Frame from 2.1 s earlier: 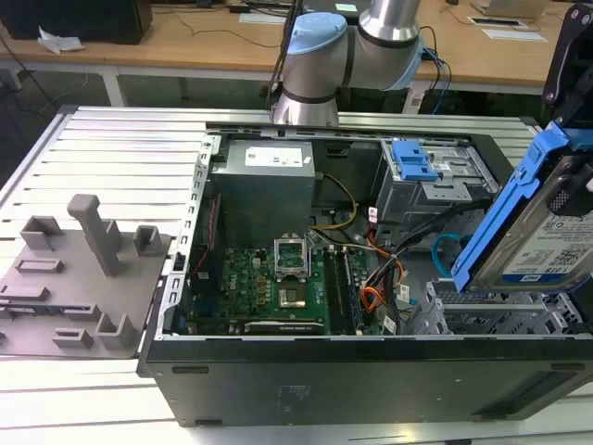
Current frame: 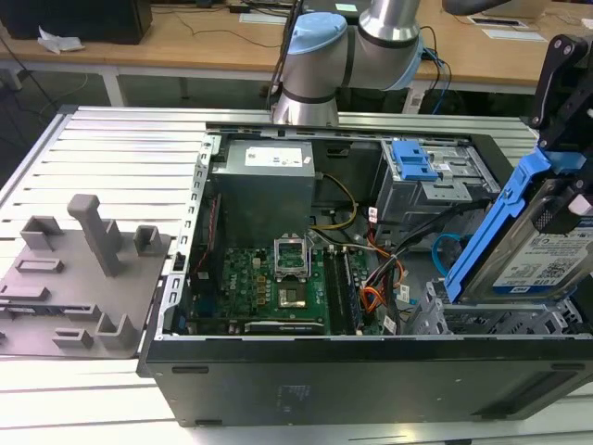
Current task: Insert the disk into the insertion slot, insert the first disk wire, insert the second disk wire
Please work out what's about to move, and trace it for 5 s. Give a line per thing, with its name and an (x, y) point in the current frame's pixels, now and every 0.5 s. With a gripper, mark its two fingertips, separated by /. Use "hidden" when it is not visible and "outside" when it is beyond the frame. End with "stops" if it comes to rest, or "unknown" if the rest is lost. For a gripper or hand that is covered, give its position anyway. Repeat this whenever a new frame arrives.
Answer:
hard disk in blue caddy: (544, 233) (542, 235) (539, 239) (535, 244) (532, 243) (530, 242) (528, 241) (526, 239) (521, 246) (515, 254) (508, 265)
gripper: (534, 194)/(553, 219) (531, 197)/(550, 222) (528, 201)/(547, 226) (524, 206)/(542, 231) (524, 207)/(542, 232) (523, 203)/(540, 226) (520, 201)/(536, 224) (516, 204)/(531, 226) (509, 211)/(524, 234) (503, 220)/(517, 242) (498, 228)/(511, 250)

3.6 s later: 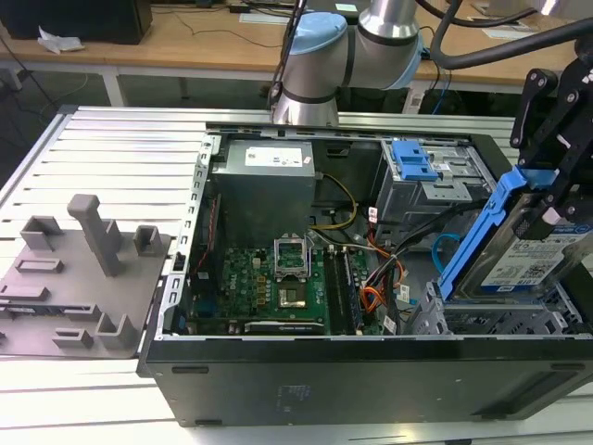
hard disk in blue caddy: (525, 239) (520, 247) (514, 255) (506, 268) (496, 283) (486, 299) (477, 314) (469, 326) stops
gripper: (515, 204)/(530, 227) (508, 213)/(523, 235) (502, 222)/(515, 244) (497, 229)/(510, 251) (496, 230)/(510, 252) (495, 227)/(512, 255) (499, 235)/(506, 247) (502, 241)/(502, 242) (497, 249)/(497, 249) (509, 250)/(509, 250) (519, 247)/(520, 248)

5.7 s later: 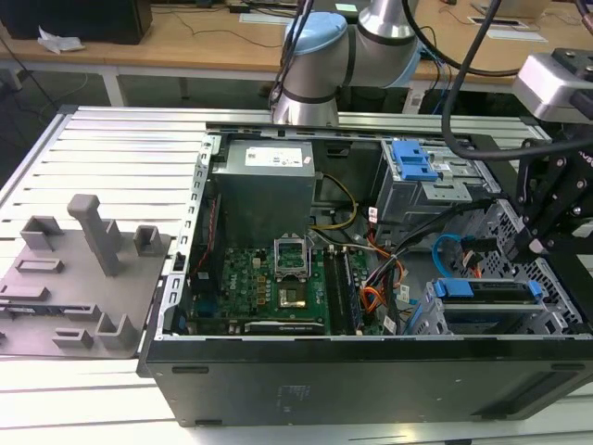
gripper: (520, 249)/(520, 250) (512, 258)/(513, 259) (509, 262)/(509, 263) (509, 262)/(509, 263) (509, 263)/(509, 263) (506, 258)/(512, 268) (504, 255)/(514, 271) (511, 246)/(521, 262) (514, 242)/(525, 258) (518, 237)/(528, 254) (520, 234)/(530, 250)

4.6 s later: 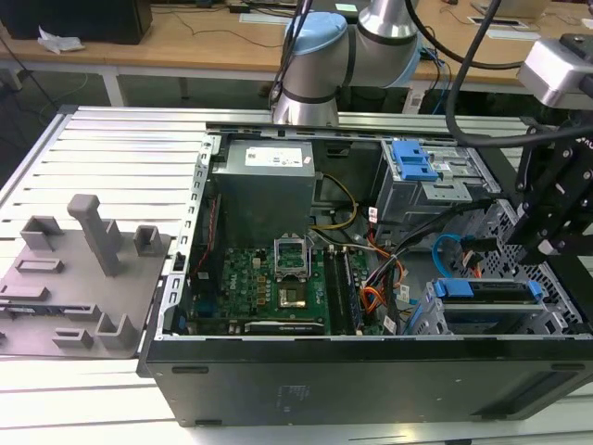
gripper: (518, 237)/(529, 253) (520, 234)/(531, 250) (515, 226)/(525, 242) (508, 215)/(517, 230) (502, 208)/(511, 222) (497, 212)/(506, 226) (488, 219)/(496, 233) (482, 220)/(490, 233) (480, 226)/(488, 239) (480, 227)/(488, 240) (484, 233)/(484, 234)

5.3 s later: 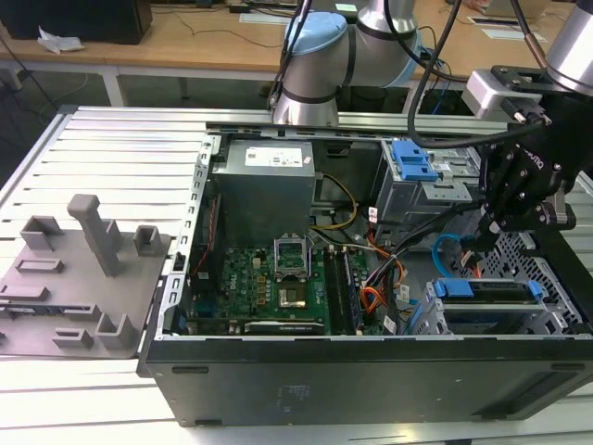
red-orange power cable with black connector: (473, 261) (473, 261) (473, 261) (472, 261) (471, 261) (471, 261) (470, 261) (473, 263) (476, 266) (480, 268) (483, 269)
gripper: (484, 233)/(484, 234) (482, 229)/(487, 238) (483, 228)/(488, 238) (482, 225)/(488, 235) (481, 232)/(487, 241) (480, 236)/(486, 245) (481, 238)/(484, 242) (484, 237)/(486, 242) (489, 246)/(492, 251) (499, 264)/(502, 269) (505, 264)/(508, 269)

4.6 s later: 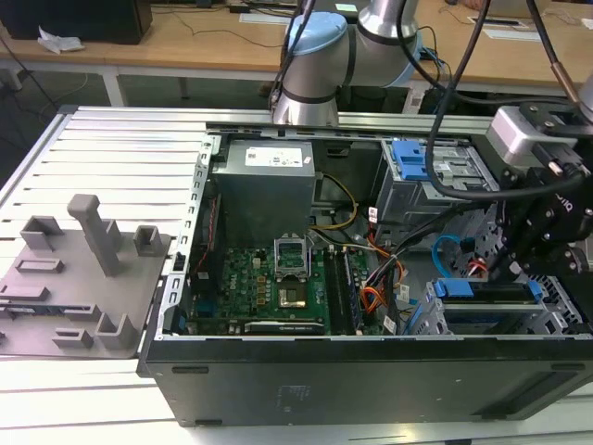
gripper: (500, 264)/(503, 269) (505, 264)/(508, 269) (508, 265)/(511, 270) (508, 267)/(511, 271) (508, 268)/(511, 273) (509, 271)/(512, 276) (508, 272)/(511, 277) (507, 265)/(516, 280) (520, 251)/(523, 256) (521, 250)/(522, 251) (504, 251)/(504, 251)

